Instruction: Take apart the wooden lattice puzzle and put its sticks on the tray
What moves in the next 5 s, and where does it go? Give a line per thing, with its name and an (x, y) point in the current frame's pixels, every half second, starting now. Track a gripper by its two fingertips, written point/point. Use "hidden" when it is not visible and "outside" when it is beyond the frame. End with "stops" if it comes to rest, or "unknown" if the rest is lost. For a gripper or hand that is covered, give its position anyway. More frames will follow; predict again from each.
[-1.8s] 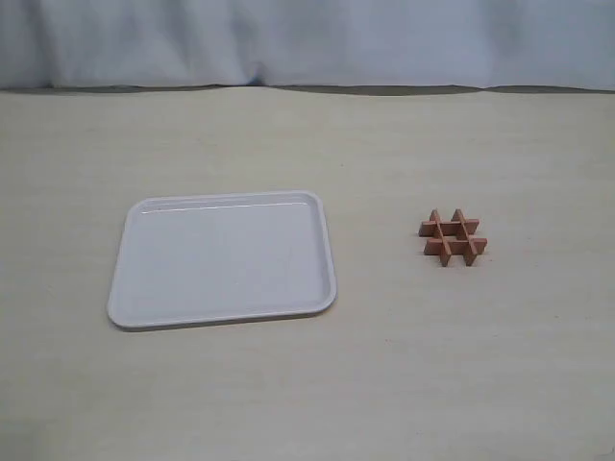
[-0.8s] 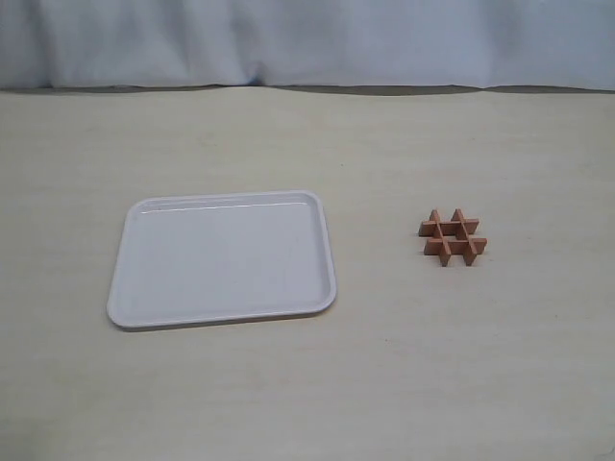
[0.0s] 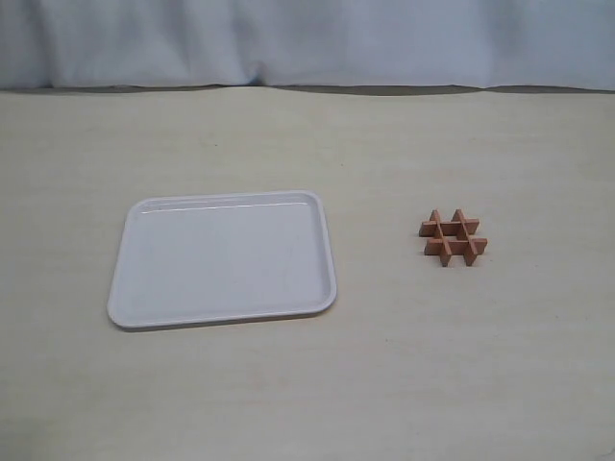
notched wooden stick: (465, 237) (465, 237) (465, 237) (465, 237) (465, 237) (465, 237) (465, 237) hidden (460, 238) (460, 210) (464, 190)
notched wooden stick: (440, 237) (440, 237) (440, 237) (440, 237) (440, 237) (440, 237) (440, 237) (440, 238) (436, 241) (430, 247) (429, 249)
notched wooden stick: (449, 228) (449, 228) (449, 228) (449, 228) hidden (449, 228) (449, 228) (449, 228) (444, 230) (436, 235) (434, 236)
notched wooden stick: (455, 247) (455, 247) (455, 247) (455, 247) (455, 247) (455, 247) (455, 247) (455, 247) (453, 249) (446, 255) (445, 256)
robot's right gripper: outside (544, 130)/(549, 131) (489, 207)/(493, 206) (495, 253)/(511, 251) (455, 255)/(478, 250) (466, 256)/(490, 251) (463, 250)/(488, 246) (461, 265)/(486, 261) (470, 265)/(475, 264) (467, 247)/(473, 246) (474, 225)/(480, 224)

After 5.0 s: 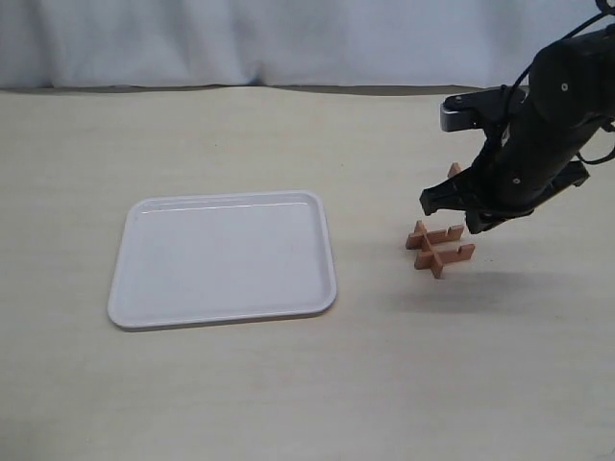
notched wooden stick: (464, 190) (385, 172) (303, 162) (231, 174) (234, 190) (230, 230) stops
robot's right gripper: (474, 225)/(480, 224) (396, 217)/(401, 217) (311, 198)/(315, 199) (233, 214)/(238, 212) (247, 222)/(252, 220) (222, 249)/(261, 235) (227, 246)/(263, 229) (400, 189)/(404, 187) (465, 222)/(469, 220) (462, 261)/(466, 260) (435, 285)/(462, 273)

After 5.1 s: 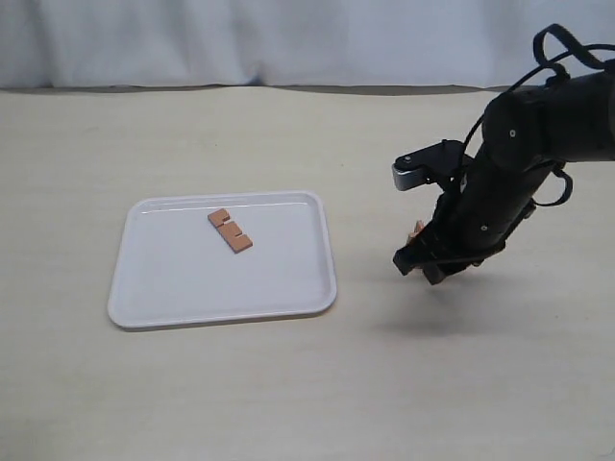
notched wooden stick: (429, 249) (425, 249) (420, 250) (420, 245) (421, 232) (415, 218) (404, 205) (378, 188) (288, 183) (222, 210) (218, 251)
robot's right gripper: (427, 277)/(454, 265) (419, 285)/(445, 274) (429, 282)/(437, 279) (433, 284)/(438, 283) (442, 263)/(447, 261) (433, 254)/(438, 252) (404, 247)/(409, 247) (366, 218)/(370, 221) (283, 213)/(288, 214) (229, 240)/(250, 230) (202, 250)/(266, 218)

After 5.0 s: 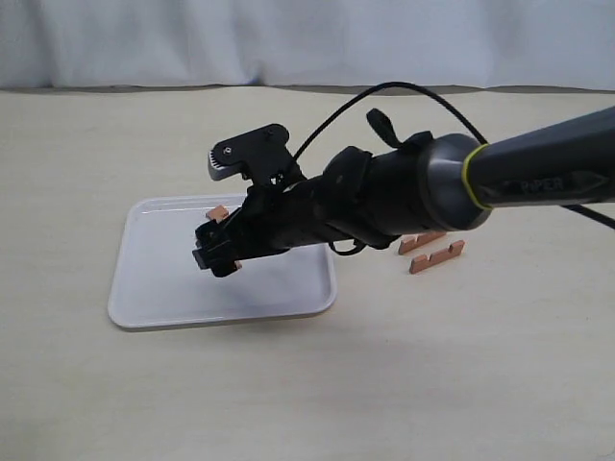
notched wooden stick: (424, 237) (424, 237) (424, 237) (424, 237) (424, 236) (424, 234) (414, 195) (403, 190) hidden hidden (251, 276)
robot's right gripper: (202, 250)/(266, 218) (245, 173)/(312, 146) (403, 205)/(472, 187) (395, 246)/(457, 224) (391, 250)/(451, 227) (394, 249)/(445, 229) (386, 201)/(444, 193) (372, 189)/(430, 194) (220, 243)/(274, 215) (195, 262)/(262, 215) (180, 256)/(252, 203)

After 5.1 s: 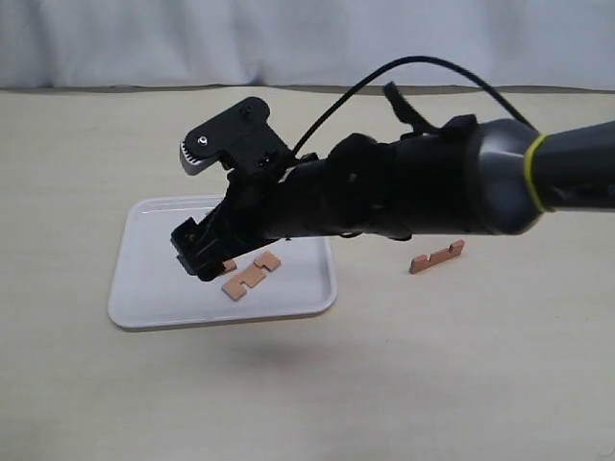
notched wooden stick: (436, 256) (436, 256) (436, 256) (428, 254) (419, 252) (416, 252) (416, 252) (416, 252) (417, 249) (426, 242) (390, 234)
robot's right gripper: (176, 246)/(248, 192) (246, 232)/(305, 173) (381, 205)/(444, 169) (399, 211)/(469, 188) (393, 268)/(461, 255) (398, 259)/(457, 252) (398, 241)/(448, 235) (399, 250)/(449, 236) (403, 254)/(424, 249) (413, 242)/(436, 237) (383, 245)/(406, 243)

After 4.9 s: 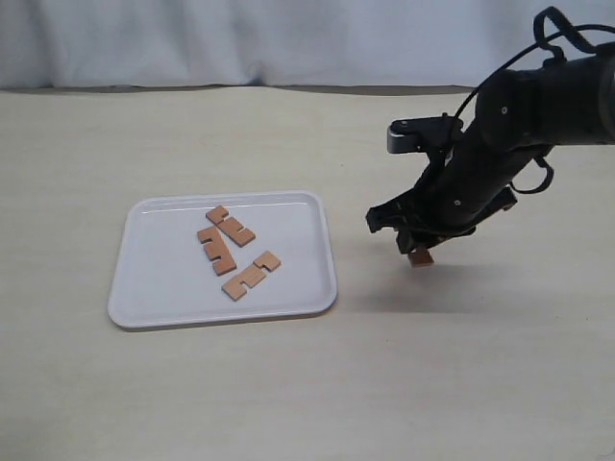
notched wooden stick: (415, 241) (289, 207) (242, 222) (258, 217) (295, 228) hidden (295, 228) stops
robot's right gripper: (401, 247)/(424, 243) (278, 212)/(298, 216) (230, 231)/(252, 225) (247, 226)/(269, 220) (233, 230)/(291, 214) (263, 254)/(267, 251) (500, 293)/(503, 291) (535, 158)/(540, 157) (601, 88)/(606, 86) outside outside

